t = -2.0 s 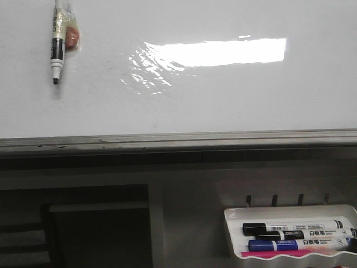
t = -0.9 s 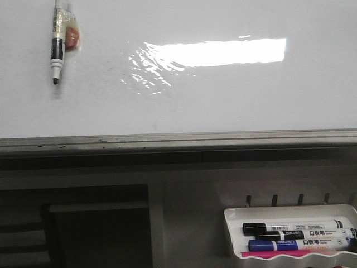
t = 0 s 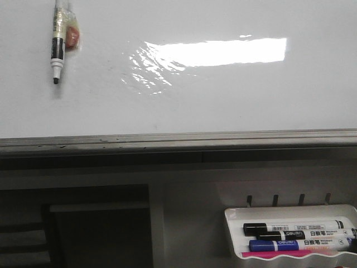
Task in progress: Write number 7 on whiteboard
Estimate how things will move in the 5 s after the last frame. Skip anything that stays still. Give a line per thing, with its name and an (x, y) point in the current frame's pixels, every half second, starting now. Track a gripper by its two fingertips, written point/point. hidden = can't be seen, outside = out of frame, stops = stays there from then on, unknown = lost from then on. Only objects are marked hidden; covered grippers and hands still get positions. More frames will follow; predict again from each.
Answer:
black whiteboard marker with taped red magnet: (60, 37) (60, 37) (60, 37) (60, 36) (62, 32) (64, 29) (152, 47) (187, 35) (190, 31) (189, 30) hidden
left gripper: outside outside outside (50, 31)/(9, 41) (59, 41)/(33, 39) (69, 51)/(57, 37) (132, 88)/(119, 71) (166, 80)/(152, 65) (167, 75)/(153, 60) (166, 74)/(152, 59) outside
right gripper: outside outside outside outside outside outside (298, 4)/(304, 0) (258, 44)/(268, 0) (235, 30)/(237, 0) (225, 20)/(220, 3) outside

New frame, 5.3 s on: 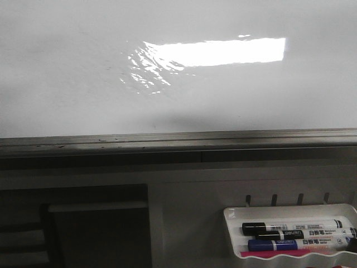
black whiteboard marker with taped red magnet: hidden hidden (216, 7) (223, 16) (236, 32) (248, 47) (245, 41) (232, 20) (219, 0) stops
right gripper: outside outside (242, 2)/(237, 0) (247, 9)/(246, 9) (257, 21)/(260, 25) (266, 33)/(275, 41) outside outside outside outside outside

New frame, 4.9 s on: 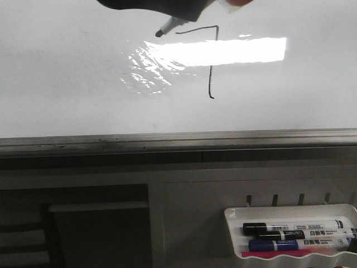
black whiteboard marker with taped red magnet: (221, 0) (220, 0) (216, 0) (201, 0) (126, 0) (87, 9) (93, 23) (95, 30) (95, 32) stops
left gripper: (201, 11)/(183, 4) (206, 15)/(187, 5) (207, 20)/(188, 8) (199, 23)/(181, 11) outside (97, 37)/(84, 44) (100, 43)/(87, 50) (104, 49)/(90, 56) (110, 40)/(79, 49) (117, 26)/(64, 39) outside

